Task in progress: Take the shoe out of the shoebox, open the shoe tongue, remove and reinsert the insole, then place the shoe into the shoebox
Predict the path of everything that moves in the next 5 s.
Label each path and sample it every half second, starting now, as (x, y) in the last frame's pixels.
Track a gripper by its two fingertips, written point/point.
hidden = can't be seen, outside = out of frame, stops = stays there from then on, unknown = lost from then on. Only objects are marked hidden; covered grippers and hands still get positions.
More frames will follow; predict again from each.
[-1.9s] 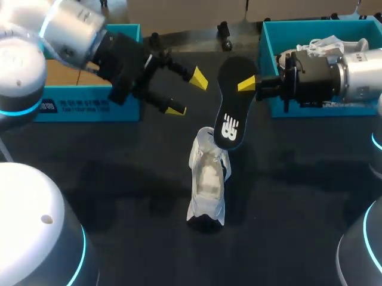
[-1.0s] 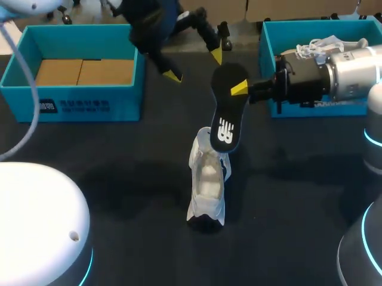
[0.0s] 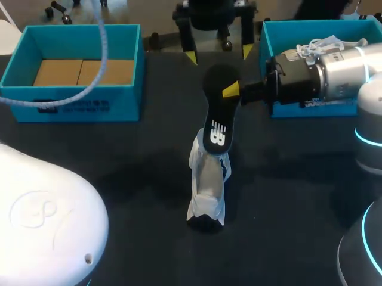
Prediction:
black insole with white logo: (221, 108) (220, 108) (222, 106) (227, 104) (232, 101) (236, 97) (240, 89) (235, 86) (226, 84) (223, 83) (223, 86)
robot's left gripper: (241, 56)/(199, 61) (251, 56)/(208, 60) (256, 44)/(214, 56) (239, 41)/(202, 62) (226, 36)/(199, 63) (216, 40)/(200, 71) (206, 51)/(198, 80) (216, 50)/(213, 80) (227, 46)/(224, 72) (228, 56)/(227, 66) (229, 64)/(228, 66)
robot's right gripper: (223, 96)/(223, 97) (222, 95)/(222, 96) (225, 93)/(225, 94) (229, 91)/(229, 92) (236, 88)/(236, 90) (240, 84)/(240, 85) (245, 76)/(245, 77) (235, 69)/(235, 71) (228, 70)/(228, 71) (227, 70)/(227, 71) (226, 69)/(227, 76)

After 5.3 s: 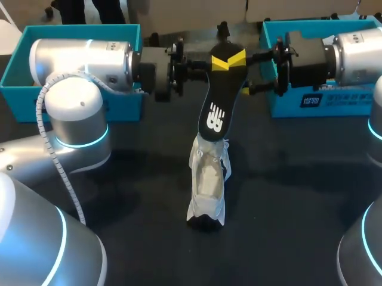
black insole with white logo: (223, 91) (218, 100) (209, 113) (207, 118) (205, 116) (195, 108) (192, 108) (185, 113) (184, 123) (185, 136) (186, 148)
robot's left gripper: (228, 68)/(228, 71) (223, 79)/(223, 82) (215, 97)/(214, 99) (213, 99)/(212, 101) (212, 99)/(212, 101) (208, 94)/(207, 97) (206, 97)/(206, 100) (200, 105)/(200, 107) (198, 119)/(198, 122) (199, 128)/(199, 130) (198, 138)/(198, 141)
robot's right gripper: (228, 65)/(232, 85) (245, 71)/(254, 95) (254, 76)/(267, 93) (254, 76)/(268, 93) (251, 85)/(268, 96) (245, 96)/(262, 89) (242, 99)/(257, 88) (243, 113)/(258, 94) (241, 148)/(256, 121) (237, 171)/(249, 142) (241, 177)/(251, 145)

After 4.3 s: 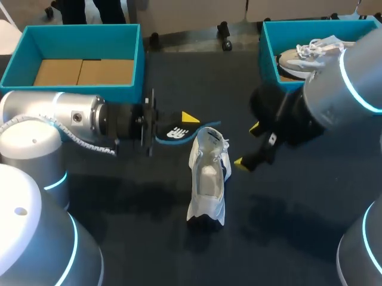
black insole with white logo: (184, 130) (185, 143) (186, 156) (188, 164) (186, 169) (188, 170) (188, 171) (189, 173) (190, 185) (193, 188) (194, 188)
robot's left gripper: (199, 123)/(199, 126) (198, 134)/(198, 137) (200, 145)/(199, 148) (201, 156)/(200, 158) (197, 163)/(197, 165) (199, 163)/(199, 166) (199, 163)/(199, 166) (200, 165)/(200, 168) (199, 176)/(199, 178) (200, 179)/(200, 182) (200, 180)/(199, 182)
robot's right gripper: (239, 166)/(252, 137) (236, 171)/(248, 143) (243, 186)/(249, 153) (241, 191)/(245, 160) (239, 197)/(243, 167) stops

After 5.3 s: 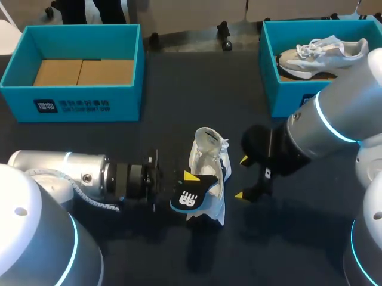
black insole with white logo: (193, 190) (194, 189) (194, 188) (194, 191) (198, 193) (202, 194) (206, 195) (207, 192) (207, 189) (207, 187) (208, 184)
robot's left gripper: (199, 181)/(199, 183) (199, 181)/(199, 183) (201, 180)/(201, 182) (201, 181)/(201, 183) (205, 184)/(204, 187) (208, 185)/(208, 188) (212, 185)/(212, 187) (211, 182)/(211, 184) (208, 182)/(208, 184) (208, 179)/(208, 181) (207, 178)/(207, 180)

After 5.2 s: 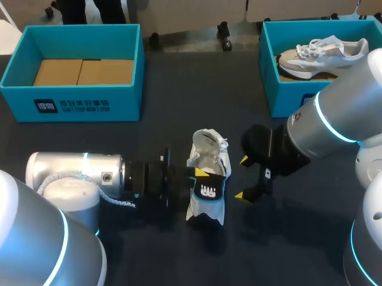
black insole with white logo: (209, 184) (209, 184) (209, 184) (210, 183) (211, 181) (210, 178) (209, 176) (209, 176) (209, 174) stops

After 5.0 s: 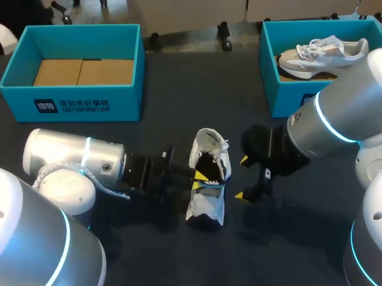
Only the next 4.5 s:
robot's left gripper: (207, 181)/(206, 183) (205, 179)/(204, 181) (209, 175)/(207, 184) (205, 183)/(205, 184) (210, 176)/(207, 184) (205, 186)/(204, 188) (208, 181)/(207, 184) (207, 185)/(207, 187) (208, 179)/(204, 187) (207, 158)/(194, 188)

